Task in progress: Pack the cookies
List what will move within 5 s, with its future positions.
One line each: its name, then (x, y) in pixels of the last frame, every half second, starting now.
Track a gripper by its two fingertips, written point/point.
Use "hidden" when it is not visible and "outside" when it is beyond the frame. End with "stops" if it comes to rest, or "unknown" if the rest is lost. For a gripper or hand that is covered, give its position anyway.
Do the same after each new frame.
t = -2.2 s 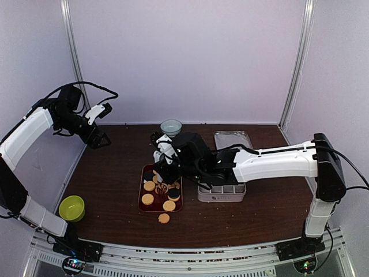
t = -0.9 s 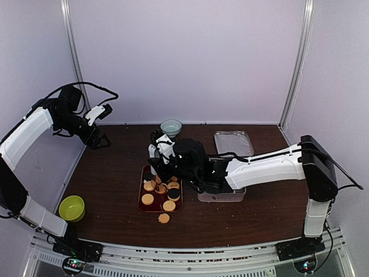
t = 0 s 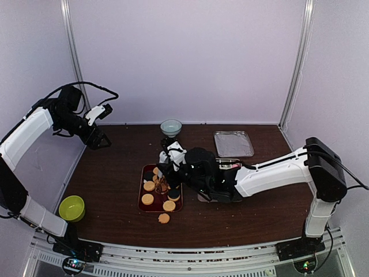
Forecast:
white-handled metal tongs: (161, 171) (161, 171) (170, 145) (165, 159) (161, 164) (162, 171) (164, 176) (167, 180) (167, 180) (166, 179) (165, 177)
robot's left gripper: (100, 134)/(110, 145) (101, 135)/(111, 145) (101, 135)/(111, 146) (101, 135)/(111, 146) (101, 137)/(111, 149) (101, 138)/(111, 149) (101, 138)/(111, 149) (101, 138)/(111, 149) (105, 140)/(114, 150) stops
robot's right gripper: (158, 167)/(164, 162) (158, 168)/(164, 163) (167, 142)/(173, 138) (163, 153)/(169, 149) (158, 158)/(163, 155) (158, 165)/(166, 159) (161, 172)/(171, 164) (163, 172)/(172, 164) (164, 172)/(170, 166) (160, 170)/(167, 162) (157, 169)/(163, 161)

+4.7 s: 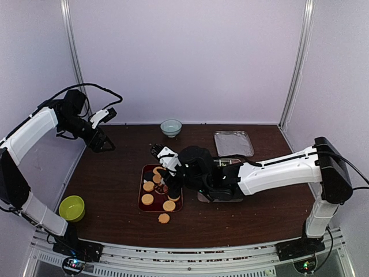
white-handled metal tongs: (164, 178) (165, 177) (166, 175) (166, 176) (165, 178) (167, 179) (169, 180) (170, 174) (173, 156) (206, 159) (213, 166)
round brown cookie: (161, 188) (161, 188) (161, 188) (161, 189) (162, 190) (163, 190) (161, 190) (160, 184) (160, 168) (190, 174) (197, 181)
robot's left gripper: (106, 138)/(114, 149) (106, 138)/(114, 148) (106, 138)/(114, 148) (107, 135)/(115, 145) (107, 135)/(115, 144) (108, 134)/(116, 144) (108, 133)/(116, 143) stops
robot's right gripper: (159, 170)/(165, 163) (157, 170)/(163, 162) (160, 168)/(166, 162) (160, 171)/(165, 164) (160, 173)/(166, 166) (164, 174)/(169, 166) (166, 175)/(171, 167) (167, 174)/(171, 167) (169, 149)/(174, 143) (205, 151)/(210, 146) (216, 163)/(222, 158)

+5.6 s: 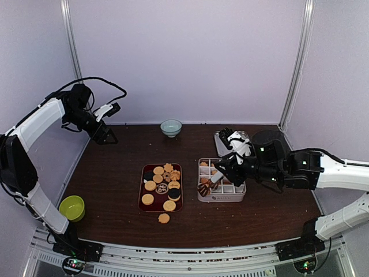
white-handled metal tongs: (220, 174) (222, 170) (210, 161) (181, 154) (172, 155) (172, 155) (179, 156) (204, 160) (218, 163) stops
swirl butter cookie: (175, 176) (175, 176) (175, 176) (175, 176) (175, 176) (174, 176) (180, 177) (201, 182) (213, 185) (215, 188) (216, 189)
robot's right gripper: (215, 165)/(222, 159) (217, 159)/(223, 155) (209, 152)/(214, 147) (170, 144)/(177, 138) (165, 143)/(172, 138) (163, 148)/(170, 142) (164, 146)/(170, 142) (193, 137)/(199, 132) (215, 153)/(221, 148) (214, 153)/(222, 148) (215, 151)/(223, 145)

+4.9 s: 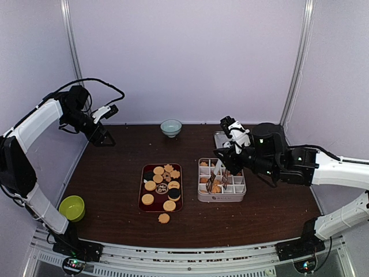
white-handled metal tongs: (220, 166) (213, 158) (205, 150) (184, 145) (162, 140) (164, 145) (167, 148) (167, 149) (169, 150) (169, 145) (170, 138)
robot's right gripper: (215, 151)/(223, 146) (215, 148)/(221, 144) (197, 135)/(203, 131) (157, 124)/(163, 121) (154, 129)/(160, 125) (157, 133)/(163, 129) (160, 134)/(167, 130) (160, 136)/(166, 132) (161, 139)/(167, 134) (161, 137)/(167, 134) (164, 124)/(170, 121)

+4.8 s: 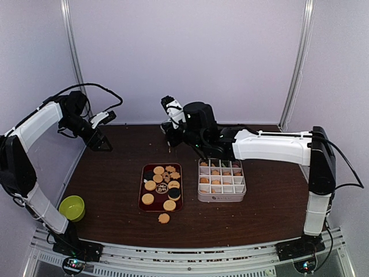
white-handled metal tongs: (171, 137) (169, 142) (167, 149) (169, 149) (171, 144) (171, 139) (161, 139) (149, 138) (148, 135) (152, 132) (155, 128)
robot's left gripper: (105, 142)/(112, 150) (105, 143)/(111, 150) (104, 143)/(110, 150) (104, 143)/(110, 150) (105, 143)/(111, 150) (107, 142)/(112, 149) (116, 138)/(118, 145) (130, 149)/(123, 154) (131, 154)/(128, 156) (133, 155)/(132, 155) (134, 152)/(134, 152)
robot's right gripper: (164, 125)/(169, 122) (161, 129)/(166, 126) (158, 138)/(165, 133) (157, 140)/(163, 135) (157, 139)/(162, 136) (161, 125)/(166, 122) (154, 123)/(159, 120) (144, 113)/(147, 111) (146, 105)/(149, 103) (149, 101)/(157, 98) (165, 113)/(172, 115)

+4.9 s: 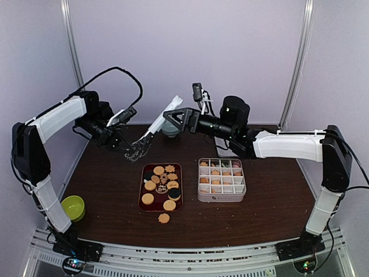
white-handled metal tongs: (155, 128) (155, 128) (156, 129) (156, 130) (156, 131) (160, 135) (172, 145) (175, 152) (174, 156) (173, 157) (174, 160)
robot's left gripper: (134, 152)/(134, 152) (134, 152)/(134, 152) (135, 151)/(135, 151) (134, 152)/(134, 152) (133, 152)/(133, 152) (134, 149)/(133, 154) (107, 131)/(114, 139) (78, 127)/(93, 135) (79, 129)/(93, 136) (82, 129)/(96, 136) (83, 129)/(97, 136)
robot's right gripper: (164, 114)/(172, 115) (160, 107)/(163, 110) (157, 112)/(160, 115) (156, 118)/(159, 121) (156, 119)/(157, 122) (159, 127)/(162, 126) (169, 143)/(176, 140) (169, 150)/(176, 146) (169, 154)/(176, 149) (166, 152)/(173, 148) (170, 156)/(178, 151)

